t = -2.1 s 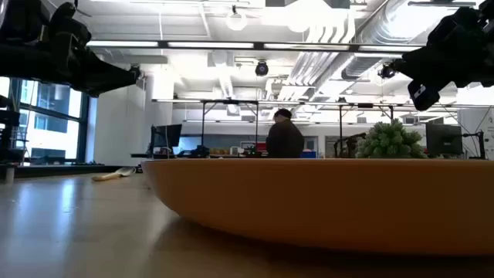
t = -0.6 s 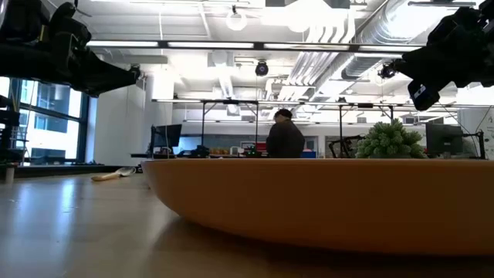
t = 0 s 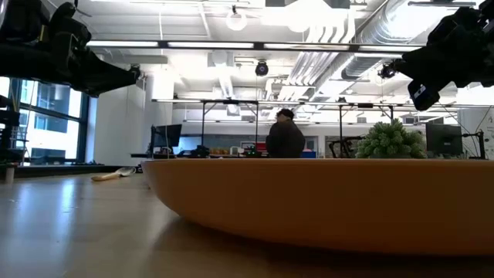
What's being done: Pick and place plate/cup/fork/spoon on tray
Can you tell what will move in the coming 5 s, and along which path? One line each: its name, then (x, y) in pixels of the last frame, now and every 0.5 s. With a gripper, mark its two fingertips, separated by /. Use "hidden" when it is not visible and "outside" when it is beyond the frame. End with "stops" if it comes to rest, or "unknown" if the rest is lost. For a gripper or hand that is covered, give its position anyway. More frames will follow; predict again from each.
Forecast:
robot's left gripper: (136, 80)/(135, 77) (136, 80)/(135, 77) (136, 80)/(135, 77) (136, 80)/(135, 77) (136, 80)/(135, 76) (137, 74)/(135, 70) (136, 50)/(134, 41) (129, 22)/(126, 10) outside outside outside
robot's right gripper: (401, 59)/(396, 67) (401, 59)/(396, 67) (401, 59)/(396, 67) (401, 59)/(396, 67) (401, 59)/(396, 67) (401, 59)/(396, 67) (393, 62)/(389, 70) stops

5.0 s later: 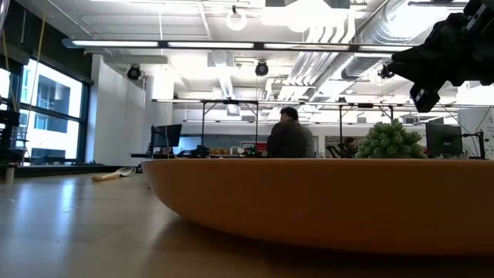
robot's left gripper: outside outside outside outside outside outside outside (6, 7)/outside outside outside (64, 21)/(64, 20)
robot's right gripper: (391, 59)/(387, 67) (384, 65)/(382, 72) stops

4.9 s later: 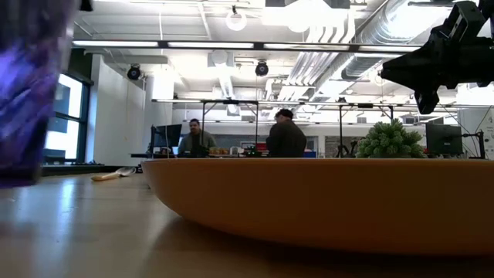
purple translucent cup: (23, 83) (156, 63) (194, 100) (198, 110) (208, 100) (203, 119) (202, 132) (203, 136) stops
robot's left gripper: (38, 23)/(38, 22) (156, 39)/(156, 38) (184, 78)/(185, 78) (188, 88)/(188, 88) (194, 82)/(194, 82) (190, 97)/(190, 97) (195, 114)/(195, 114) (194, 115)/(194, 115) (195, 121)/(195, 120) stops

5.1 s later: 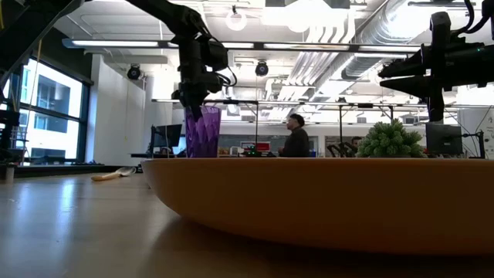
robot's left gripper: (194, 121)/(195, 121) (193, 119)/(198, 117) (194, 102)/(198, 100) (192, 67)/(196, 63) (208, 29)/(212, 23) (225, 7)/outside outside (221, 3)/outside (205, 8)/outside (200, 17)/(200, 7) (207, 5)/outside
robot's right gripper: (379, 76)/(380, 83) (379, 76)/(379, 83) (379, 76)/(380, 83) (379, 61)/(379, 69) (394, 11)/(390, 20) outside outside (408, 26)/(413, 35) (447, 49)/(457, 57) outside outside

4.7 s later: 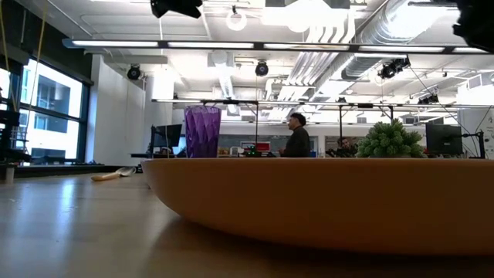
fork with wooden handle: hidden hidden hidden hidden hidden hidden (447, 107) (375, 94) (361, 100) (355, 118) (358, 147)
robot's left gripper: (200, 15)/(201, 6) (207, 5)/outside (207, 5)/outside (207, 5)/outside (203, 3)/outside outside outside outside outside outside outside
robot's right gripper: outside outside outside outside outside outside (406, 100)/(408, 100) (357, 93)/(359, 93) (352, 90)/(353, 91) (347, 116)/(349, 116) (348, 147)/(349, 147)

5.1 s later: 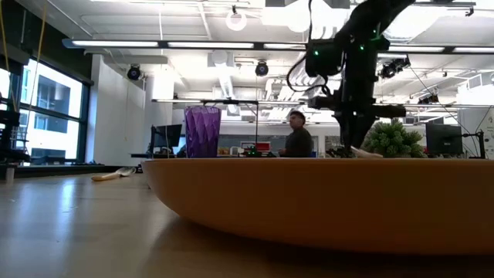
fork with wooden handle: (358, 153) (356, 157) (354, 161) (352, 164) hidden hidden hidden hidden hidden hidden hidden
robot's left gripper: outside (159, 3)/outside (159, 9)/(160, 3) stops
robot's right gripper: (350, 151)/(351, 152) (350, 163)/(351, 164) (341, 146)/(342, 146) (348, 164)/(349, 164) (354, 172)/(355, 172) (351, 172)/(353, 173) (351, 172)/(353, 173) (354, 179)/(356, 179) (348, 179)/(360, 179) (345, 174)/(358, 175) (349, 167)/(362, 168)

